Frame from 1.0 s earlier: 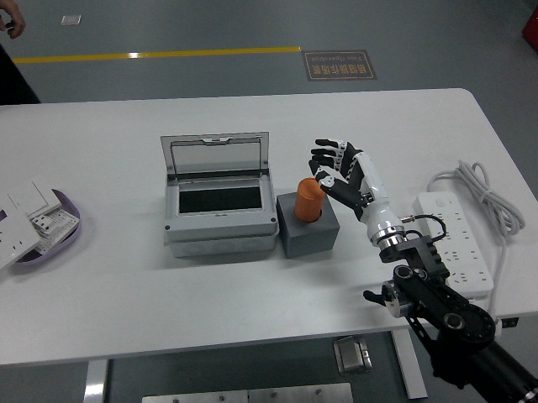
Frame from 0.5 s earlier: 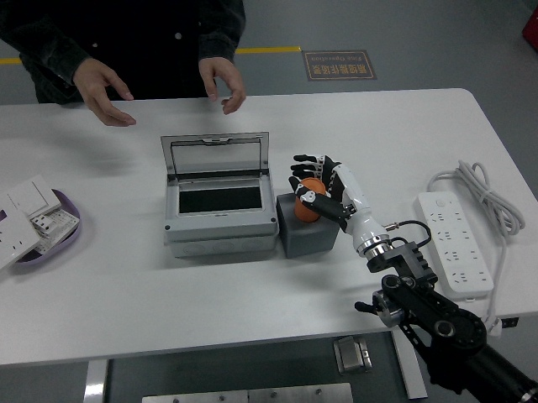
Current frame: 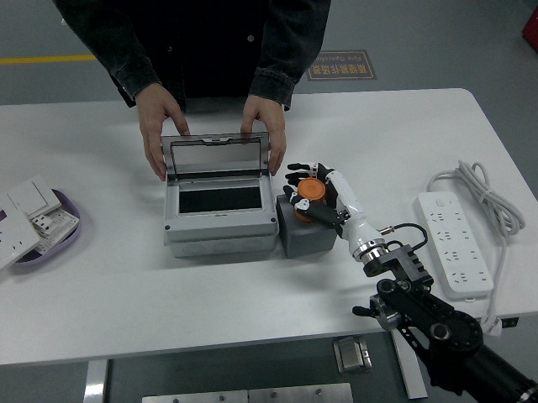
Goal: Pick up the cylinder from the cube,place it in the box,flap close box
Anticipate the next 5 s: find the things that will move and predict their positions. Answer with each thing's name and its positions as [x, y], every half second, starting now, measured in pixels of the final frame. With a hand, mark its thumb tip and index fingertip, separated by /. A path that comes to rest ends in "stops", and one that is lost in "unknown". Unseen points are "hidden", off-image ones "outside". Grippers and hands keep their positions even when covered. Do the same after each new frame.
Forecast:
orange cylinder: [309, 200] [308, 200] [308, 199] [301, 192] [262, 168] [244, 173] [237, 184] [244, 189] [236, 192] [217, 200] [216, 199]
white and black robot hand: [285, 187]/[288, 166] [288, 185]/[283, 169] [288, 185]/[283, 170] [281, 184]/[275, 170] [237, 166]/[228, 158] [220, 182]/[211, 169] [212, 196]/[204, 186] [220, 201]/[209, 188] [214, 204]/[198, 182] [200, 192]/[188, 167] [193, 142]/[186, 108]

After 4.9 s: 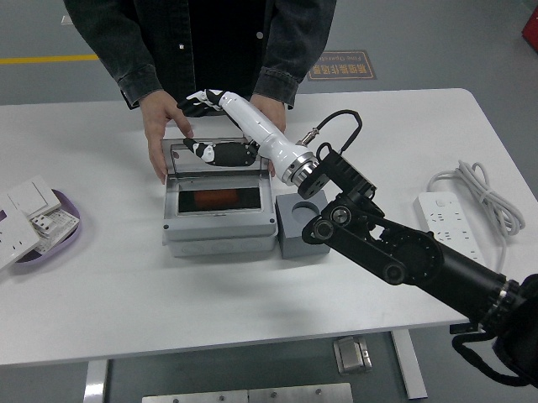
tinted transparent box lid: [216, 157] [216, 156] [216, 168] [218, 186] [219, 193] stops
white and black robot hand: [185, 141]/[178, 106] [223, 146]/[217, 118] [232, 181]/[224, 151] [247, 174]/[242, 145] [331, 150]/[333, 123] [425, 131]/[436, 108] [444, 131]/[460, 108] [436, 134]/[456, 109] [437, 136]/[458, 110] [443, 137]/[464, 112] [444, 139]/[465, 115]
human hand on the left: [191, 136]/[166, 176] [192, 134]/[166, 176] [191, 139]/[164, 177] [134, 88]/[112, 120] outside outside outside outside outside outside outside
human hand on the right: [248, 135]/[272, 173] [248, 134]/[272, 173] [250, 137]/[272, 172] [236, 116]/[251, 136] outside outside outside outside outside outside outside

